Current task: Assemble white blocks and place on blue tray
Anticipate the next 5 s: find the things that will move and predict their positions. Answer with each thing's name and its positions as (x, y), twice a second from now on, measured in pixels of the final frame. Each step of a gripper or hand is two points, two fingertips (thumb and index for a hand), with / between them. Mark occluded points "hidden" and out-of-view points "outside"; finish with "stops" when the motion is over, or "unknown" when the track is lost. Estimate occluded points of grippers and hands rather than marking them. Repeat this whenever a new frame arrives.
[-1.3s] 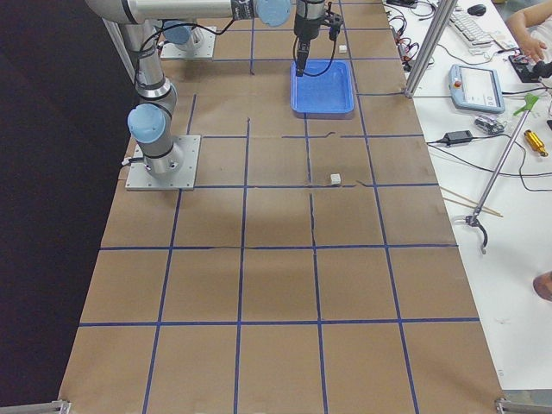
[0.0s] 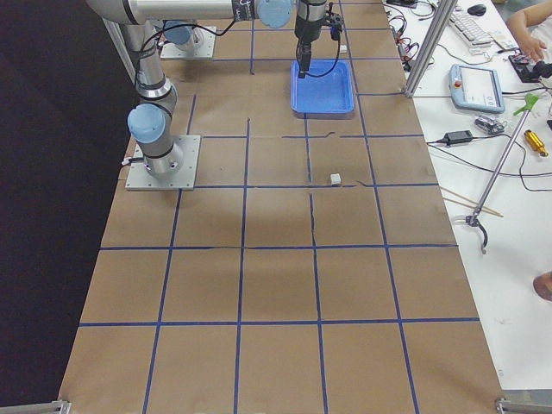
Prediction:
white block: (342, 49) (342, 49) (342, 49) (342, 49) (342, 49) (342, 49) (343, 46) (344, 41) (342, 41) (330, 55) (326, 66)
robot's left gripper: outside (327, 2)/(314, 11) (344, 22)/(327, 26) (354, 34)/(337, 35) (358, 42)/(340, 41) (353, 46)/(336, 45) (349, 50)/(334, 48) (348, 47)/(341, 47) (345, 39)/(338, 39) (332, 58)/(324, 57) (326, 74)/(319, 74)
robot's right gripper: (300, 62)/(302, 79) (302, 71)/(309, 90) (300, 76)/(316, 92) (305, 92)/(330, 101) (315, 115)/(343, 116) (325, 131)/(352, 128) (327, 154)/(353, 152) (329, 167)/(352, 165) (326, 174)/(348, 172) (323, 177)/(345, 175) (324, 179)/(341, 177)

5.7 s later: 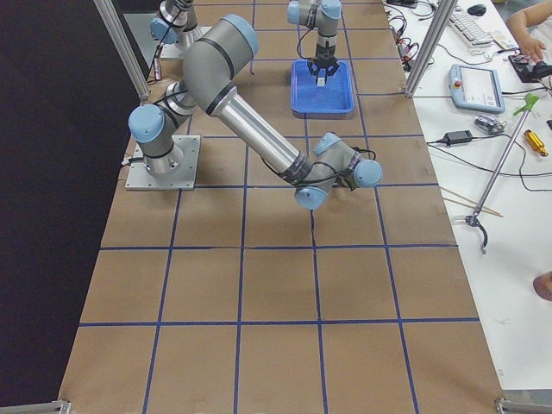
human hand: (546, 47)/(542, 59) (547, 45)/(542, 57) (545, 39)/(537, 49) (542, 33)/(533, 39) (545, 32)/(536, 39) outside outside outside outside outside outside
robot's left gripper: (324, 84)/(316, 83) (325, 87)/(313, 86) (330, 82)/(313, 81) (330, 55)/(311, 55) (318, 17)/(299, 17) outside outside outside outside outside outside
robot's right gripper: (331, 178)/(340, 177) (336, 165)/(346, 165) (332, 134)/(341, 134) (327, 118)/(337, 119) (329, 106)/(338, 107) (328, 90)/(336, 91) (323, 86)/(330, 86) (321, 90)/(328, 90) (317, 89)/(324, 89) stops

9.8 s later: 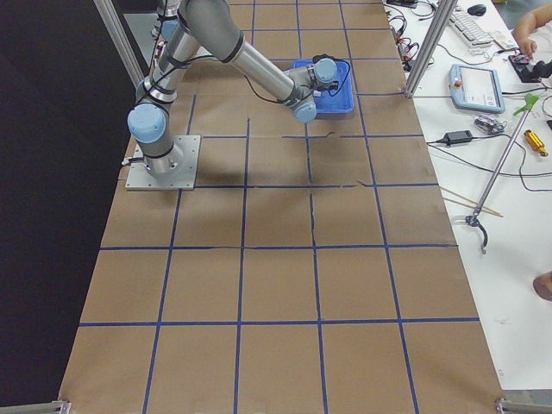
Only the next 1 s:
robot's right gripper: (310, 87)/(327, 89) (310, 87)/(330, 91) (311, 88)/(328, 100)

